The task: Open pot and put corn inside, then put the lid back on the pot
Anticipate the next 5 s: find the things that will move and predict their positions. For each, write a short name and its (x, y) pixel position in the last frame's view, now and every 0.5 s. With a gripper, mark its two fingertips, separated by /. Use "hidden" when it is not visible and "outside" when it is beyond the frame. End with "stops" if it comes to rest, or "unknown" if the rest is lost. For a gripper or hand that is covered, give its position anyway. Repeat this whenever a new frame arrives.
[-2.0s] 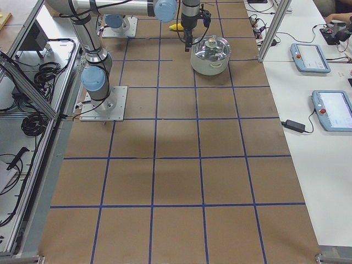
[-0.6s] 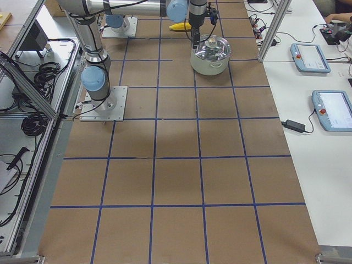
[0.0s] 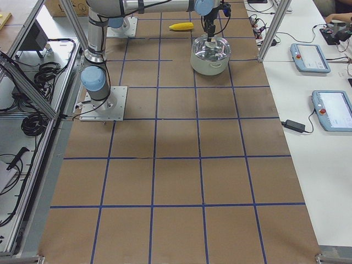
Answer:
glass pot lid: (211, 47) (211, 47) (211, 47) (211, 47) (211, 47) (211, 47) (211, 47) (211, 46) (212, 42) (212, 39) (212, 42)
yellow corn cob: (181, 26) (181, 26) (181, 26) (181, 26) (181, 26) (181, 26) (181, 26) (182, 26) (183, 25) (184, 24) (187, 19)
robot's left gripper: outside (195, 5)/(195, 12) (194, 14)/(193, 21) (188, 20)/(188, 25) (186, 20)/(186, 26) (186, 21)/(188, 26) (185, 22)/(187, 27) (184, 23)/(186, 29) (185, 27)/(186, 29) (188, 23)/(188, 25) (193, 8)/(194, 9)
robot's right gripper: (207, 33)/(210, 42) (210, 36)/(213, 44) (212, 35)/(215, 44) (213, 36)/(216, 44) (214, 37)/(216, 45) (214, 39)/(216, 46) (213, 41)/(215, 46) (214, 42)/(215, 46) (215, 39)/(216, 44) (215, 30)/(216, 35) (215, 27)/(218, 32)

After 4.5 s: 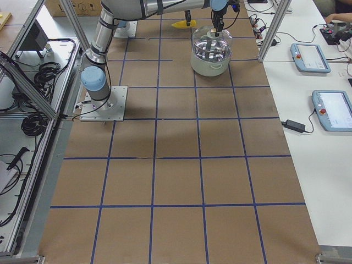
glass pot lid: (212, 38) (212, 42) (212, 45) (212, 48) (213, 49) (213, 49) (204, 45) (198, 46) (193, 48) stops
yellow corn cob: (184, 24) (187, 19) (190, 13) (193, 10) (198, 21) (203, 30) (207, 33) (210, 42) (212, 52) (213, 57) (213, 57)
robot's left gripper: (188, 23)/(188, 25) (193, 8)/(194, 9) outside/(196, 2) (197, 11)/(199, 12) (202, 21)/(203, 23) (207, 29)/(208, 31) (212, 32)/(214, 34) (210, 31)/(214, 37) (206, 26)/(206, 33) (196, 12)/(195, 18) outside/(187, 2)
robot's right gripper: (215, 30)/(216, 35) (215, 27)/(218, 32) (216, 33)/(219, 38) (215, 40)/(218, 46) (216, 41)/(220, 47) (217, 40)/(220, 46) (209, 37)/(212, 43) (200, 37)/(203, 43) (194, 38)/(197, 44) (192, 40)/(195, 46) (193, 42)/(195, 47)

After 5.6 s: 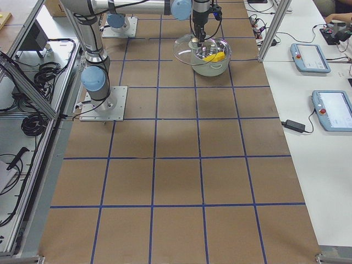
glass pot lid: (196, 50) (200, 48) (204, 47) (207, 46) (209, 45) (211, 45) (211, 45) (211, 46) stops
robot's right gripper: (197, 41)/(199, 46) (204, 40)/(205, 45) (207, 39)/(209, 44) (210, 38)/(212, 43) (211, 39)/(213, 44) (213, 39)/(215, 43) (213, 39)/(215, 44) (213, 40)/(215, 45) (213, 41)/(215, 46) (214, 41)/(216, 46) (217, 40)/(219, 45)

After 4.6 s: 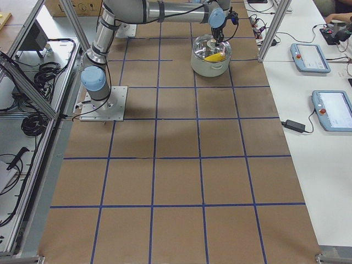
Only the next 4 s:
robot's right gripper: (215, 41)/(217, 46) (217, 40)/(219, 45) (216, 39)/(218, 45) (215, 36)/(219, 45) (218, 37)/(221, 47) (221, 40)/(225, 50) (219, 40)/(223, 51) (205, 41)/(209, 51) (193, 42)/(196, 53)

